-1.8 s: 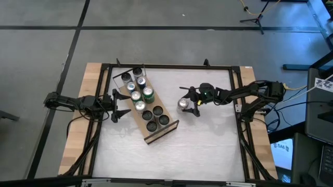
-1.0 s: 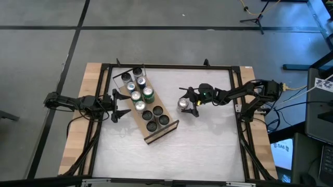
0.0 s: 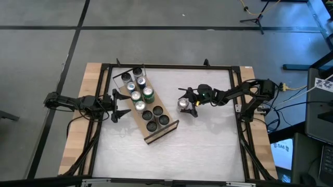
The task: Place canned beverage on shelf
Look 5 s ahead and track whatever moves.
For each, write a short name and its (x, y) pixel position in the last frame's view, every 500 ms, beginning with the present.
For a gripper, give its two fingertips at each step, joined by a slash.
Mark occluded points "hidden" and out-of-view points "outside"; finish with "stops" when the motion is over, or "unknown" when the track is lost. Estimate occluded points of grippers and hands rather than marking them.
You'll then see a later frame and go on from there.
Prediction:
silver beverage can: (182, 105) (182, 104) (181, 104) (173, 99) (169, 97) (164, 96) (161, 98) (160, 100) stops
robot's right gripper: (180, 111)/(179, 100) (180, 110)/(179, 100) (179, 110)/(178, 101) (173, 105)/(171, 96) (169, 101)/(166, 91) (163, 104)/(159, 95) (160, 106)/(156, 97) (158, 107)/(155, 98) stops

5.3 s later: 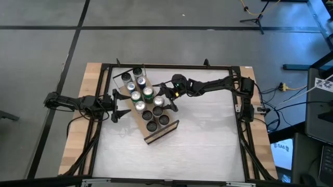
robot's right gripper: (159, 110)/(154, 99) (162, 107)/(158, 97) (165, 107)/(161, 97) (169, 103)/(166, 93) (164, 104)/(162, 93) (160, 104)/(158, 92) (166, 98)/(165, 86) (181, 81)/(181, 78) (195, 80)/(195, 80) (214, 89)/(214, 89) (213, 95)/(213, 95)

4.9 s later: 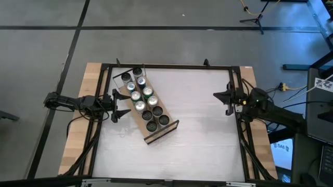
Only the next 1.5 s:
robot's right gripper: (213, 94)/(213, 94) (211, 99)/(211, 99) (210, 102)/(210, 102) (210, 103)/(210, 103)

